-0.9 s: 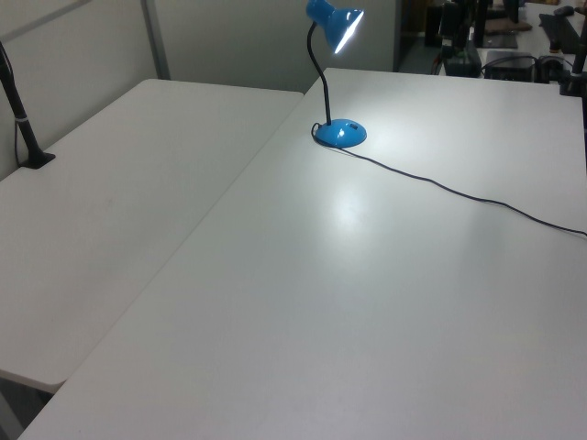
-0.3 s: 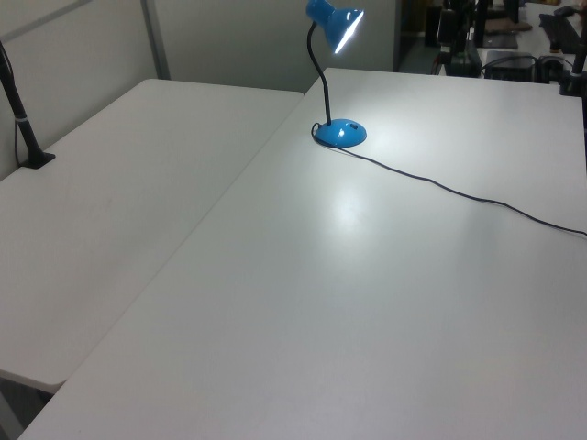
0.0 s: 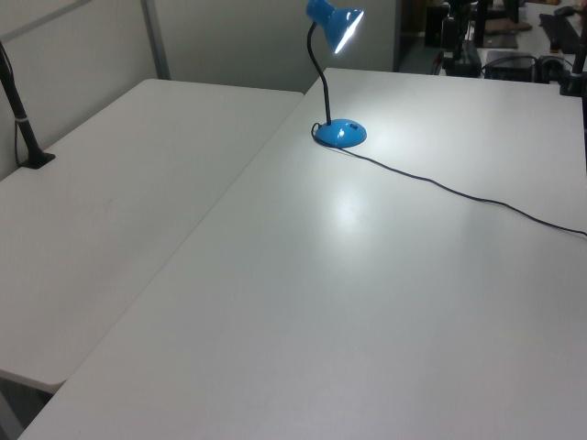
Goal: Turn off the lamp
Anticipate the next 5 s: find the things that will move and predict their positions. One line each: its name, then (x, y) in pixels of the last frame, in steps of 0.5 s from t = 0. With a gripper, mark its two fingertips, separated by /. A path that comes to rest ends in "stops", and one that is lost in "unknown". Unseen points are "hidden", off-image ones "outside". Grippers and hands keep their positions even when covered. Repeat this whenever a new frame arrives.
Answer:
gripper: (455, 59)/(448, 69) (431, 73)/(431, 73) (396, 97)/(396, 97) (375, 115)/(375, 115) (365, 118)/(365, 118) (362, 122)/(362, 122) (360, 125)/(360, 125) (361, 126)/(361, 126) (361, 125)/(361, 126) (371, 108)/(370, 108) (440, 55)/(431, 65)

